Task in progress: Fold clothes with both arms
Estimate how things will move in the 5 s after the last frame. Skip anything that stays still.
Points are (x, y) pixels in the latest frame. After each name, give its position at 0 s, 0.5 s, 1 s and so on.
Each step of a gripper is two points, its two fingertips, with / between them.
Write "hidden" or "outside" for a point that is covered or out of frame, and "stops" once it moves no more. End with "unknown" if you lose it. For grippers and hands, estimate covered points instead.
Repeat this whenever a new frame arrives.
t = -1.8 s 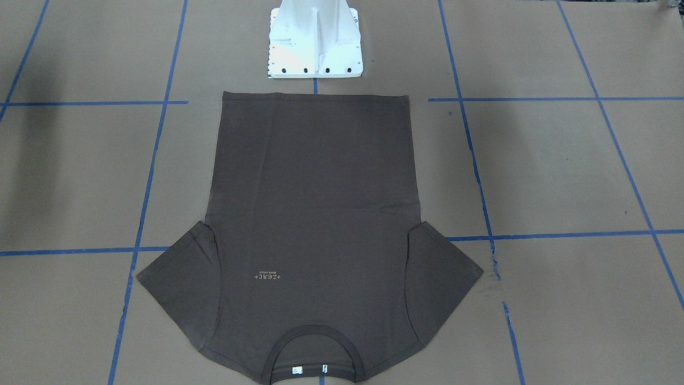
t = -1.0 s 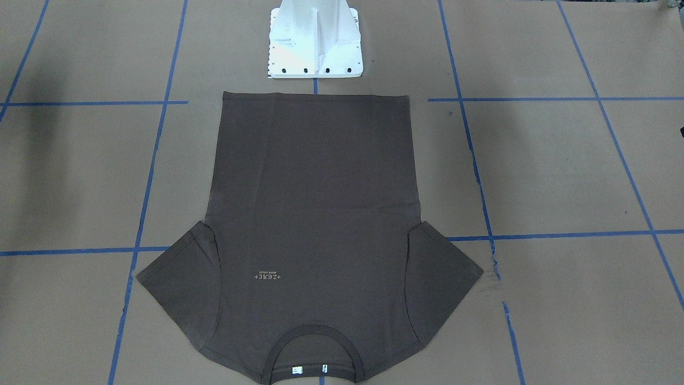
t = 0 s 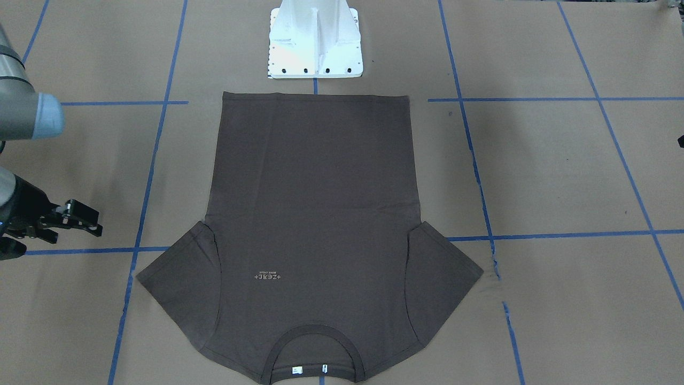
robot's left gripper: outside/(678, 144) outside/(674, 144) outside/(674, 144) outside/(673, 143) outside/(673, 142) outside/(669, 140) outside/(668, 139) outside/(667, 138) outside/(665, 136) outside/(650, 139) (620, 175)/(587, 162)
robot's right gripper: (99, 233)/(57, 241) (152, 270)/(118, 267) (160, 279)/(131, 275) (157, 282)/(131, 278) (150, 281)/(138, 280) (156, 280)/(155, 280) (219, 275)/(219, 275) (234, 283)/(233, 282) (235, 295)/(231, 293) (247, 292)/(220, 281) (218, 249)/(183, 240)

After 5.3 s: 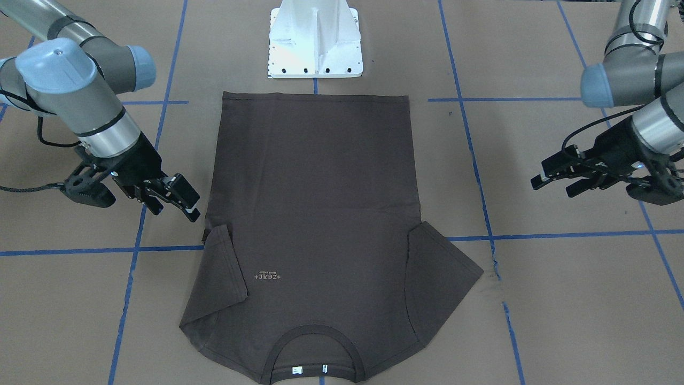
robot's left gripper: (564, 194)/(531, 187) (505, 237)/(470, 237) (489, 273)/(457, 274) (491, 277)/(463, 276) (491, 275)/(466, 274) (487, 274)/(467, 274) (481, 273)/(469, 273) (467, 271)/(466, 271) (440, 270)/(439, 270) (416, 279)/(416, 279) (409, 281)/(408, 281)
robot's right gripper: (196, 220)/(161, 214) (170, 199)/(137, 195) (167, 200)/(134, 195) (167, 203)/(134, 197) (170, 203)/(137, 197) (170, 203)/(137, 197) (170, 202)/(137, 197) (171, 202)/(137, 197) (171, 202)/(138, 197) (175, 201)/(142, 196) (181, 198)/(147, 193)

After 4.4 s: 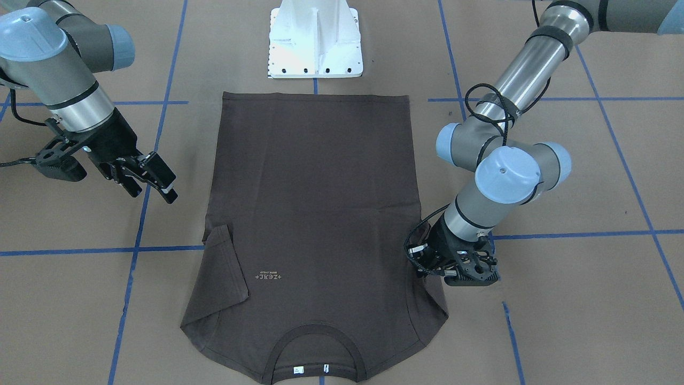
robot's left gripper: (421, 274)/(420, 274) (413, 283)/(411, 283) (412, 270)/(385, 269) (411, 222)/(382, 217) (415, 195)/(387, 189) (414, 191)/(387, 185) (412, 189)/(384, 183) (412, 189)/(384, 183) (412, 189)/(385, 183) (418, 176)/(392, 169) (425, 132)/(406, 131)
robot's right gripper: (173, 202)/(140, 196) (180, 198)/(147, 194) (187, 193)/(154, 190) (228, 163)/(196, 162) (257, 126)/(229, 120) (249, 109)/(230, 101) (241, 104)/(222, 94) (235, 102)/(219, 93) (226, 98)/(224, 97) (225, 92)/(225, 92) (224, 92)/(224, 91)

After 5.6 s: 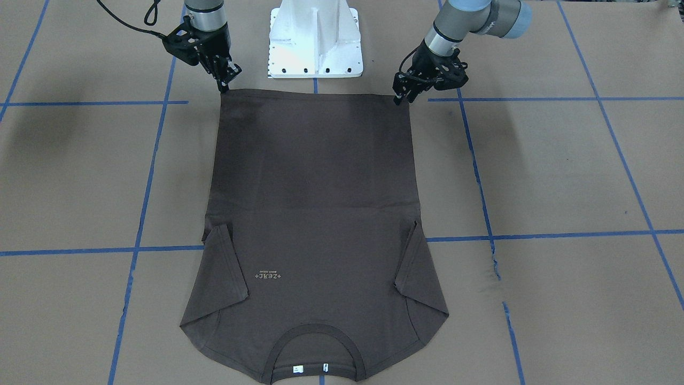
dark brown t-shirt: (314, 236) (314, 236) (314, 236) (314, 236) (314, 236) (313, 229) (313, 222) (314, 228) (317, 247) (320, 265) (320, 270)
robot's left gripper: (407, 103)/(394, 105) (405, 98)/(393, 100) (408, 97)/(395, 100) (404, 99)/(399, 100) (396, 93)/(395, 93) (377, 71)/(377, 71) (380, 55)/(380, 55) (386, 108)/(385, 108) (417, 191)/(416, 191) (437, 257)/(437, 258) (445, 280)/(445, 281)
robot's right gripper: (224, 92)/(223, 92) (223, 92)/(223, 92) (223, 93)/(223, 92) (223, 92)/(223, 92) (224, 92)/(223, 92) (217, 84)/(217, 84) (209, 72)/(209, 72) (212, 110)/(211, 109) (194, 212)/(193, 212) (197, 292)/(196, 292) (197, 309)/(196, 308)

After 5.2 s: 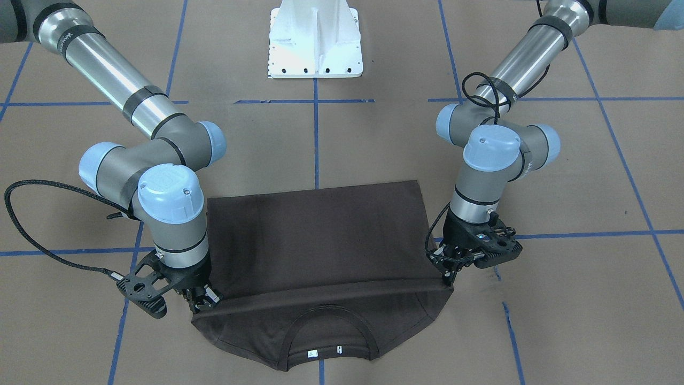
dark brown t-shirt: (321, 272) (321, 272) (321, 272) (321, 272) (321, 272) (319, 264) (318, 255) (316, 246) (294, 204) (263, 149) (263, 149)
robot's left gripper: (448, 281)/(447, 281) (449, 279)/(444, 281) (450, 275)/(433, 278) (452, 275)/(435, 279) (455, 275)/(438, 279) (455, 275)/(438, 279) (455, 275)/(438, 279) (455, 275)/(438, 279) (451, 274)/(434, 277) (439, 260)/(423, 263) (410, 196)/(394, 197)
robot's right gripper: (198, 310)/(198, 310) (207, 309)/(204, 307) (218, 281)/(201, 272) (213, 216)/(196, 207) (223, 205)/(208, 196) (220, 211)/(205, 202) (218, 210)/(207, 203) (222, 186)/(222, 186) (218, 79)/(217, 79) (218, 35)/(212, 33) (224, 63)/(201, 50)

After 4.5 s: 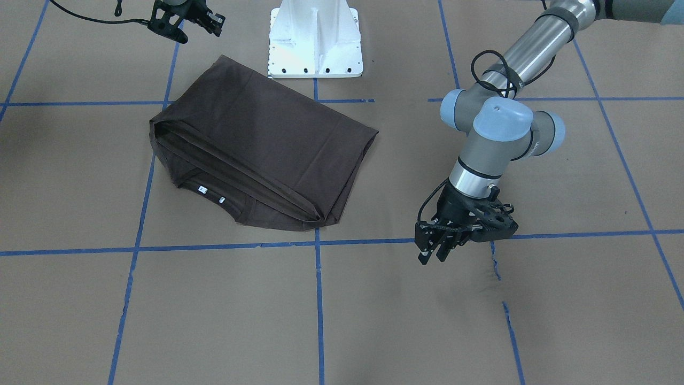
dark brown t-shirt: (263, 149) (263, 149) (263, 149) (263, 149) (263, 149) (263, 149) (268, 150) (274, 151) (290, 169) (318, 209) (322, 217)
robot's left gripper: (440, 261)/(423, 263) (410, 197)/(395, 198) (382, 145)/(367, 147) (379, 138)/(365, 140) (381, 136)/(367, 139) (378, 134)/(366, 136) (372, 133)/(368, 134) (374, 124)/(373, 124) (403, 162)/(402, 162) (419, 253)/(418, 253) (408, 308)/(406, 308)
robot's right gripper: (218, 35)/(212, 33) (224, 62)/(201, 50) (216, 107)/(194, 93) (212, 126)/(190, 111) (206, 133)/(185, 118) (204, 134)/(183, 119) (202, 136)/(181, 121) (204, 135)/(182, 120) (204, 136)/(183, 120) (209, 136)/(187, 121) (224, 137)/(202, 123)

